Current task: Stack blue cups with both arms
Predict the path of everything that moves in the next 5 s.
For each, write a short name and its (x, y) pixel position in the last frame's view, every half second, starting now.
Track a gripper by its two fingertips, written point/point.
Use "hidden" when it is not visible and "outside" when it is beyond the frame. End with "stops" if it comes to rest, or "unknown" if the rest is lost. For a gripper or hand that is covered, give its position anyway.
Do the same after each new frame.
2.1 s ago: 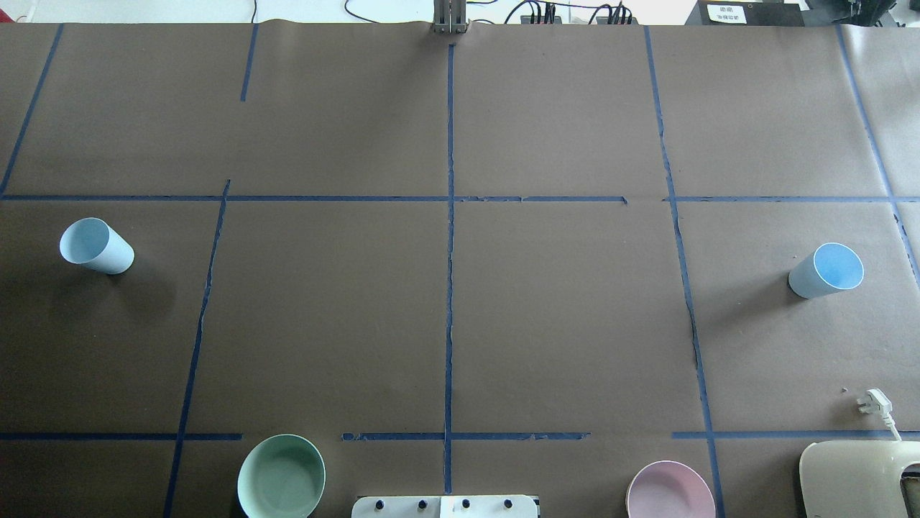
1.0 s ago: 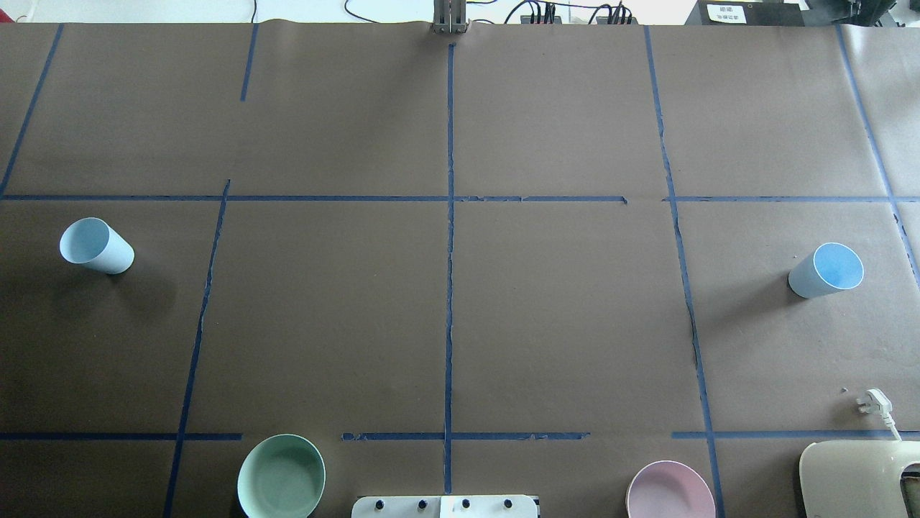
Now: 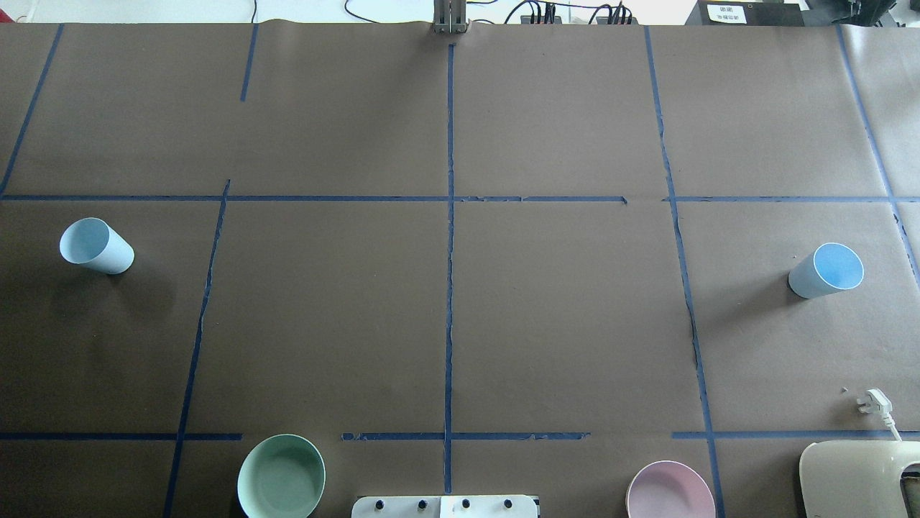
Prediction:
pale blue cup: (96, 246) (96, 246) (96, 246) (96, 247) (106, 245) (215, 202) (344, 199) (410, 221) (442, 232) stops
robot's left gripper: outside/(22, 216) (22, 237)/(76, 238) (44, 253)/(95, 253) (74, 256)/(84, 256) (100, 252)/(102, 252) (193, 194)/(195, 194) (337, 205)/(339, 205) (418, 226)/(420, 226) (424, 241)/(429, 240) (399, 238)/(443, 234) (267, 193)/(323, 199)

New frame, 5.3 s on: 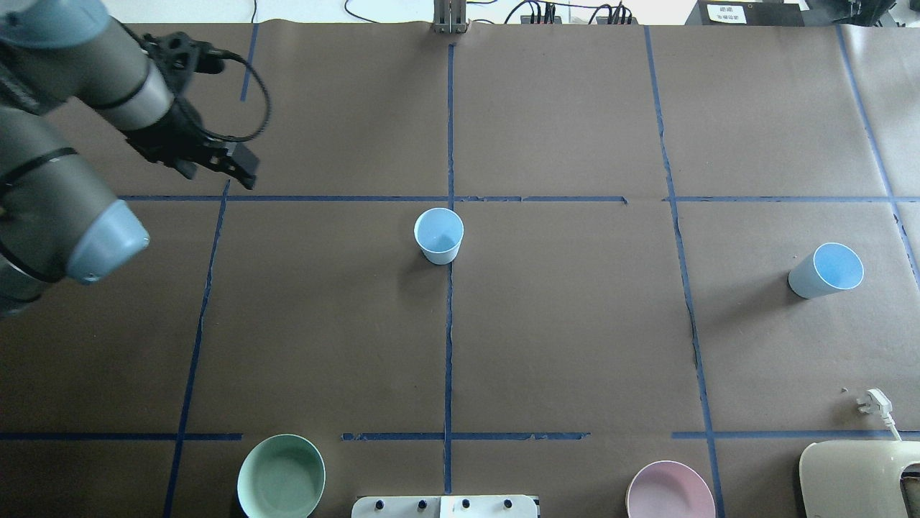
blue cup: (827, 270) (827, 270) (827, 270) (827, 270) (827, 270) (827, 270) (827, 270) (827, 270) (817, 264) (784, 239) (717, 190)
robot's left gripper: (159, 168)/(213, 179) outside outside outside outside outside outside outside outside outside outside
robot's right gripper: outside outside (911, 197)/outside (818, 214)/(874, 212) (811, 235)/(866, 231) (836, 263)/(889, 256) (839, 269)/(891, 262) (835, 273)/(875, 267) (841, 270)/(848, 269) (799, 242)/(801, 242) (738, 192)/(740, 192)

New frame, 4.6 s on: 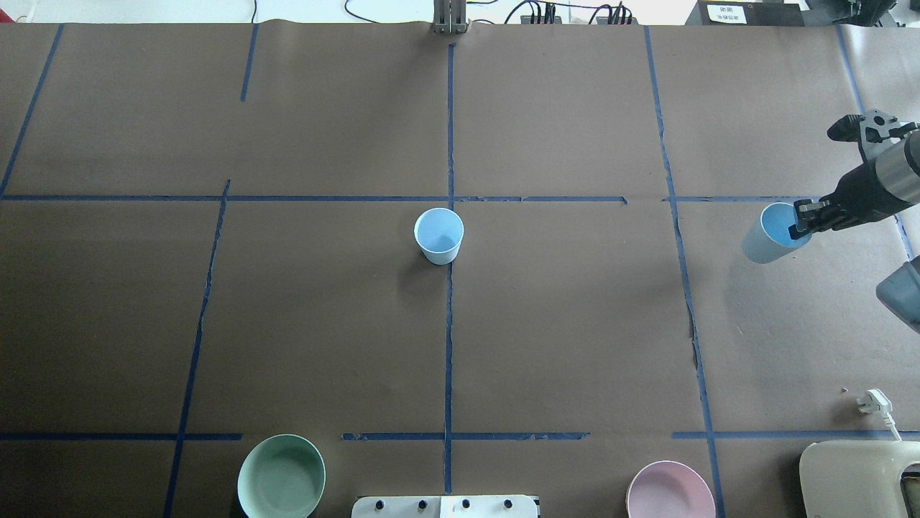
blue cup: (776, 233) (706, 183) (549, 190) (448, 204) (438, 219) (437, 225) stops
robot's right gripper: (791, 235)/(793, 235) (724, 185)/(727, 185) (573, 196)/(576, 197) (472, 209)/(475, 210) (460, 224)/(463, 225) (460, 226)/(463, 228) (442, 214)/(480, 228) (548, 158)/(605, 168) (762, 146)/(815, 141) outside outside

